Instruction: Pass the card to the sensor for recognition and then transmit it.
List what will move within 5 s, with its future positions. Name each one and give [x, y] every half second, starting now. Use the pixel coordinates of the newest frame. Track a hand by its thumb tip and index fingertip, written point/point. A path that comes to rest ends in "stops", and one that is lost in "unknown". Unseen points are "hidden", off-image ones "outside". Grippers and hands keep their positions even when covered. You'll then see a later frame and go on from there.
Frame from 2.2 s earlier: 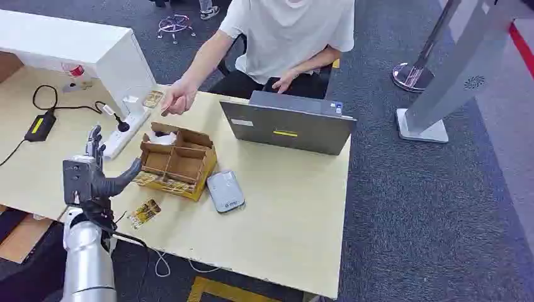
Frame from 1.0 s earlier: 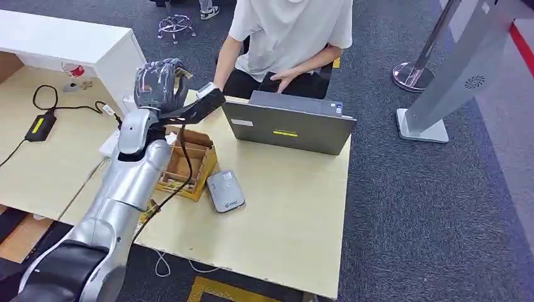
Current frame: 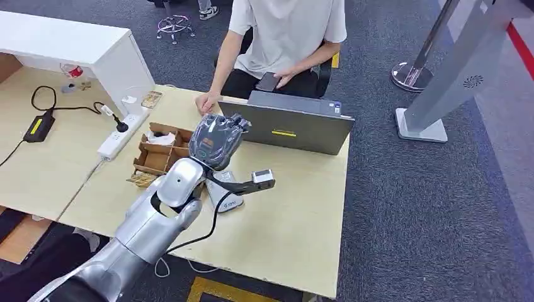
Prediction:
dark smartphone: [268, 83] [271, 83] [268, 84] [242, 93] [239, 101] [236, 105] [233, 110] stops
robot hand: [239, 138]/[248, 123] [212, 172]/[217, 159] [191, 197]/[194, 186] [195, 191]/[198, 179] [199, 187]/[201, 176] [205, 181]/[207, 170] [209, 180]/[211, 170] [212, 181]/[214, 170] [220, 184]/[222, 173] [227, 187]/[230, 175] [229, 188]/[232, 177]
human hand on the left: [205, 109]/[203, 114] [205, 109]/[204, 115] [205, 109]/[205, 115] [204, 106]/[205, 112] [216, 108]/[220, 116] [215, 109]/[220, 118] [217, 108]/[218, 116] [218, 104]/[217, 111] stops
human hand on the right: [275, 76]/[276, 88] [279, 77]/[278, 87] [277, 79]/[275, 87] [246, 80]/[253, 90] [243, 88]/[248, 96] [233, 74]/[235, 82] [231, 62]/[229, 70] outside outside outside [238, 2]/[235, 8]

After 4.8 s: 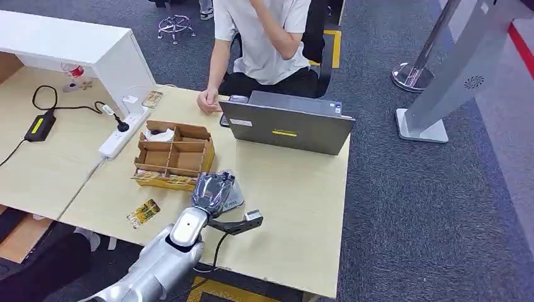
yellow printed card: hidden hidden hidden [166, 55] hidden [182, 101] stops
yellow printed card: [180, 180] [180, 180] [180, 180] [180, 180] [180, 180] hidden [179, 181] [179, 192] [182, 208] stops
robot hand: [229, 188]/[233, 176] [213, 153]/[216, 141] [173, 65]/[178, 51] [166, 53]/[171, 25] [189, 115]/[197, 67] [191, 194]/[201, 154] [174, 192]/[183, 152] [170, 184]/[177, 144] [169, 191]/[176, 150] [150, 195]/[157, 155] [135, 191]/[143, 153]
human hand on the left: [219, 104]/[219, 110] [218, 104]/[217, 110] [215, 103]/[213, 111] [217, 105]/[214, 112] [215, 105]/[210, 112] [212, 105]/[210, 110] [207, 104]/[208, 110] [207, 104]/[208, 110] [208, 104]/[208, 110] [207, 103]/[206, 109] [205, 103]/[202, 108]
human hand on the right: outside [226, 18]/[222, 30] [196, 58]/[189, 86] [165, 52]/[166, 60] [190, 97]/[185, 103] [181, 69]/[176, 72] [178, 25]/[175, 30] outside outside [174, 119]/[173, 131] [172, 124]/[179, 136]

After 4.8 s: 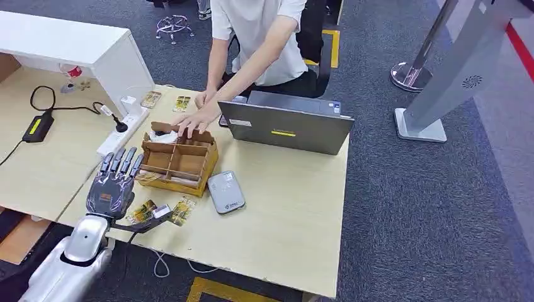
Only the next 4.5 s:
yellow printed card: [148, 176] [148, 176] [148, 176] [148, 176] [148, 176] [147, 164] [150, 118] [152, 73] [156, 53] [170, 137]
robot hand: [133, 194]/[141, 155] [139, 187]/[146, 150] [142, 179]/[149, 138] [143, 179]/[149, 145] [143, 178]/[149, 154] [144, 167]/[148, 155] [145, 123]/[147, 110] [147, 79]/[147, 65] [148, 58]/[146, 37] [150, 126]/[139, 74]
human hand on the right: [173, 124]/[179, 136] [172, 124]/[179, 136] [172, 125]/[179, 136] [172, 125]/[180, 136] [173, 124]/[181, 136] [173, 118]/[179, 130] [166, 88]/[169, 98] [159, 58]/[159, 66] [155, 49]/[154, 57] [164, 128]/[171, 138]

